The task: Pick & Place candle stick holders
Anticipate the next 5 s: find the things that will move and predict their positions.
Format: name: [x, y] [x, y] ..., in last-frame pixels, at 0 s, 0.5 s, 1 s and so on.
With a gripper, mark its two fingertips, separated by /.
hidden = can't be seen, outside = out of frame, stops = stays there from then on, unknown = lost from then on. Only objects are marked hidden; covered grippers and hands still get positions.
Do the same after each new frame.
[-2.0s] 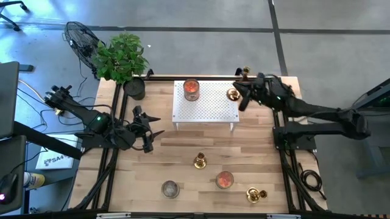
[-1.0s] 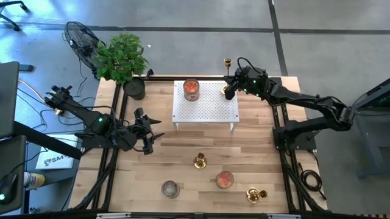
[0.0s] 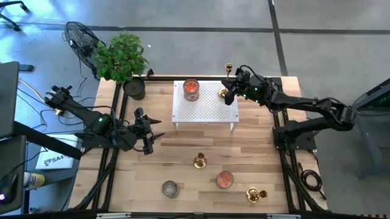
robot's left gripper: [162, 122]/[165, 133] [162, 122]/[165, 133] [162, 122]/[165, 133] [162, 123]/[165, 133] [162, 124]/[165, 134] [161, 123]/[164, 134] [162, 128]/[164, 139] [162, 128]/[164, 139] [162, 128]/[164, 139] [164, 131]/[166, 141] [164, 131]/[166, 141]
robot's right gripper: [221, 83]/[222, 83] [221, 86]/[221, 85] [218, 89]/[221, 86] [216, 91]/[221, 84] [222, 92]/[228, 84] [232, 106]/[235, 97] [234, 130]/[234, 120] [231, 157]/[229, 146] [230, 171]/[228, 161] [230, 172]/[230, 161] [228, 180]/[228, 168]

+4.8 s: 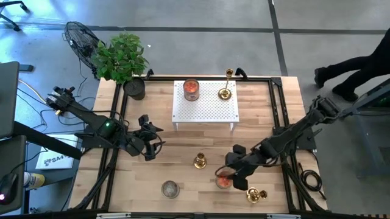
glass jar with orange candle: [224, 180] [224, 180] [224, 180] [224, 180] [224, 179] [224, 179] [224, 178] [224, 176] [226, 171] [220, 154] [205, 131]
robot's right gripper: [227, 179]/[227, 168] [226, 178]/[227, 167] [226, 176]/[226, 167] [225, 175]/[226, 167] [225, 175]/[226, 167] [225, 175]/[226, 167] [224, 171]/[224, 167] [223, 166]/[223, 166] [227, 162]/[227, 162] [223, 145]/[223, 145] [208, 122]/[208, 122]

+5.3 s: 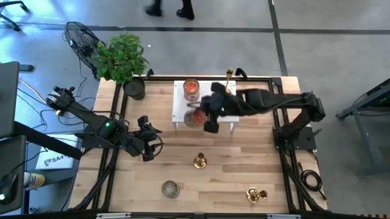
glass jar with orange candle: [195, 118] [191, 109] stops
robot's right gripper: [199, 108]/[199, 108] [194, 99]/[194, 99] [197, 98]/[197, 98] [199, 98]/[199, 98] [199, 98]/[199, 98] [197, 99]/[197, 99] [194, 98]/[195, 97] [194, 97]/[195, 94] [196, 95]/[197, 90] [222, 143]/[221, 138] [242, 170]/[241, 164]

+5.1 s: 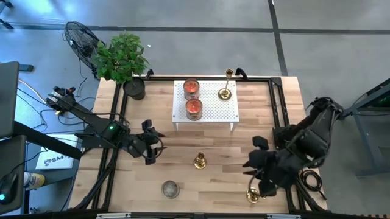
robot's right gripper: [244, 173]/[243, 167] [255, 179]/[256, 174] [258, 183]/[261, 174] [257, 185]/[263, 172] [262, 194]/[270, 183] [260, 199]/[269, 189] [257, 196]/[266, 187] [258, 197]/[267, 188] stops

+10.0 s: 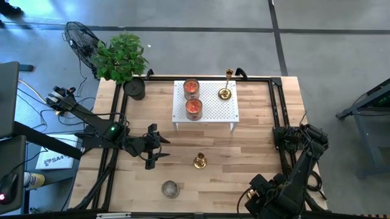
tall brass candlestick: [257, 195] [257, 195] [256, 193] [251, 188] [246, 183] [242, 177] [237, 163] [230, 134] [225, 110] [228, 100] [221, 102]
robot's right gripper: [259, 195]/[266, 188] [260, 195]/[266, 190] [262, 193]/[267, 189] [259, 190]/[263, 185] [250, 183]/[254, 178] [247, 177]/[251, 172] [244, 163]/[248, 157] [242, 131]/[245, 126] [236, 106]/[238, 101] [232, 96]/[236, 91] [226, 97]/[230, 92]

